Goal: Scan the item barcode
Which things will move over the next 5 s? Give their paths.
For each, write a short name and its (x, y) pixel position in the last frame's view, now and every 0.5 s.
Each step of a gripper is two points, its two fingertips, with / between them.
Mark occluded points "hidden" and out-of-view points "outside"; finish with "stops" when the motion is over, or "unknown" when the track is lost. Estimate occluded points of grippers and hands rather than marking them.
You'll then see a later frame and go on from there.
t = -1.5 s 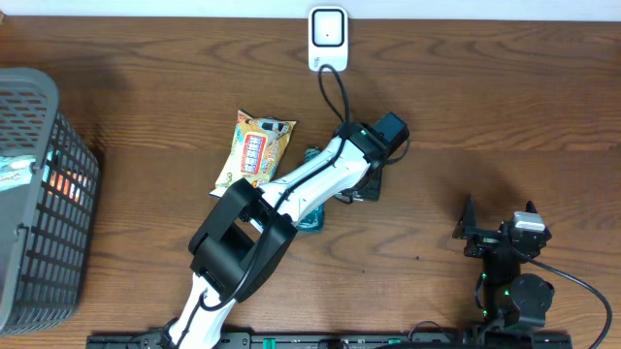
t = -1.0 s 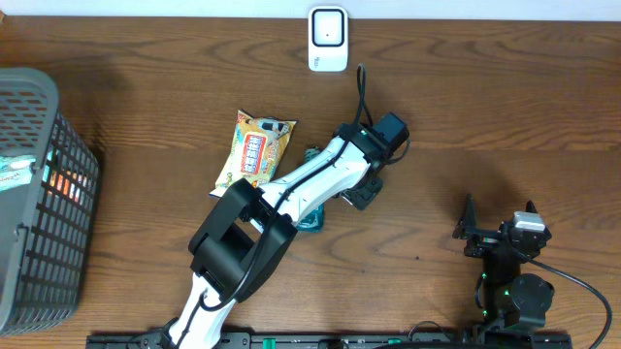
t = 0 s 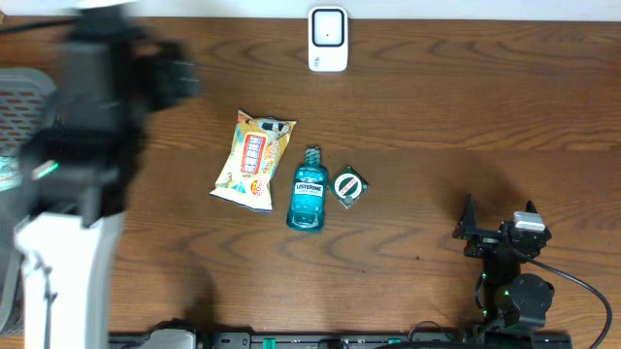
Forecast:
small orange packet: hidden hidden hidden (66, 184) hidden hidden hidden hidden (180, 113) (296, 127) hidden
left gripper: (155, 82)/(190, 91) (120, 112)/(145, 127) (84, 142)/(99, 164) (49, 173)/(53, 200) (54, 174)/(58, 197) (55, 176)/(58, 196) (33, 180)/(36, 200) (40, 167)/(49, 188) (140, 125)/(162, 143) (282, 121)/(295, 145) (356, 154)/(372, 171)

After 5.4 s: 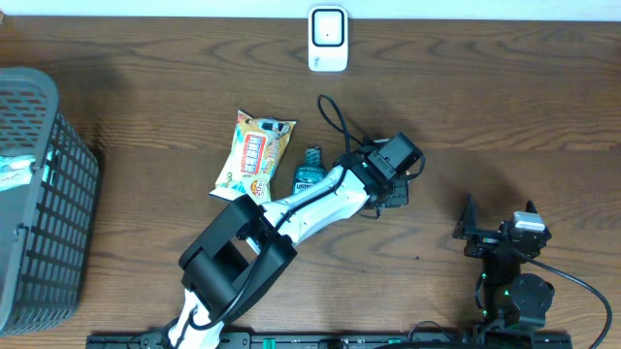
light teal wipes pack: (17, 172) (17, 172) (17, 172) (17, 172) (17, 172) (17, 172) (17, 172) hidden (18, 177) (16, 174) (43, 104)
left gripper: (376, 194)/(405, 196) (369, 181)/(401, 182) (228, 109)/(260, 116) outside outside (8, 155)/(10, 196) (18, 153)/(17, 189) (19, 158)/(18, 184) (19, 165)/(18, 184) (18, 174)/(17, 193) outside

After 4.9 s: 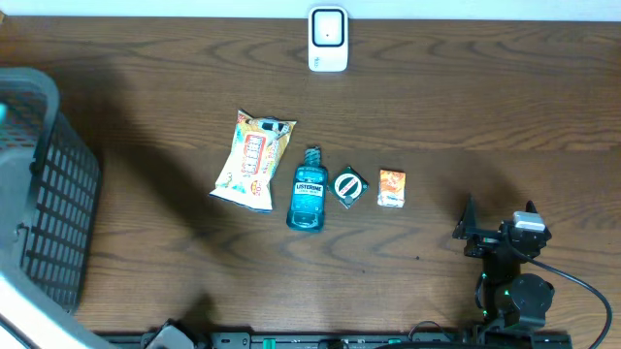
light teal wipes pack: (1, 112) (209, 71) (387, 95) (403, 124) (418, 153) (431, 176) stops
left gripper: outside (200, 76)/(210, 89) (376, 95)/(382, 107) (379, 115)/(394, 121) (382, 134)/(405, 134) (358, 127)/(395, 123) (227, 10)/(300, 10) (111, 30)/(214, 34) (21, 124)/(118, 121) outside outside
right gripper: (469, 195)/(530, 201) (469, 195)/(530, 201) (470, 194)/(530, 201) (469, 194)/(530, 201) (468, 194)/(530, 201) (468, 194)/(530, 201) (468, 194)/(530, 201) (468, 194)/(530, 201) (468, 194)/(530, 201) (465, 194)/(520, 200) (446, 199)/(486, 201)

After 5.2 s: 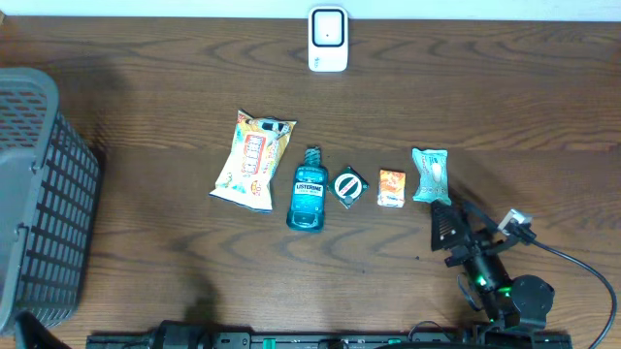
right gripper: (435, 202)/(467, 202) (424, 208)/(444, 211) (414, 208)/(427, 214) (405, 196)/(416, 208) (395, 184)/(405, 202) (390, 174)/(400, 196) (389, 167)/(402, 187) (376, 187)/(390, 197) (379, 187)/(393, 197) (396, 191)/(406, 203) (383, 188)/(394, 201)

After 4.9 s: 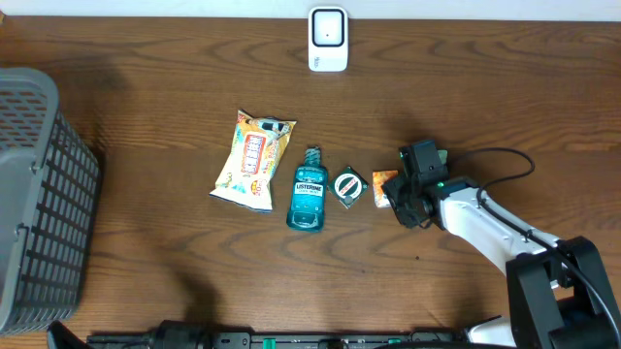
small orange packet: (386, 189) (385, 197) (369, 211) (359, 221) (362, 223) (364, 226) (364, 217) (356, 142) (340, 82) (329, 40) (327, 24)
right gripper: (382, 186)/(394, 200) (386, 198)/(396, 207) (374, 214)/(383, 222) (366, 223)/(376, 232) (368, 226)/(378, 233) (371, 228)/(380, 235) (371, 218)/(378, 224) (363, 143)/(372, 151) (346, 86)/(353, 93) (337, 39)/(339, 52) (341, 17)/(341, 31)

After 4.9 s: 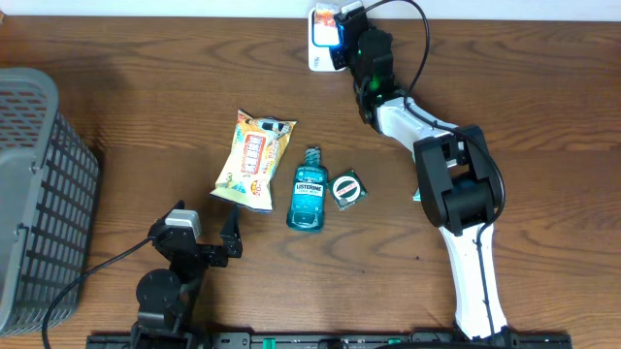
small orange packet: (327, 24) hidden (590, 68) hidden hidden hidden hidden hidden hidden hidden hidden
light teal wipes pack: (431, 176) (431, 176) (431, 176) (431, 176) (431, 176) (431, 176) (431, 176) (431, 176) (434, 176) (399, 182) (376, 185)
right gripper: (336, 20)/(335, 36) (360, 4)/(365, 14) (580, 55)/(582, 73) outside outside (462, 92)/(485, 116) (423, 146)/(461, 155) (404, 185)/(443, 183) (419, 187)/(440, 182) (388, 189)/(401, 189) (367, 191)/(376, 194)

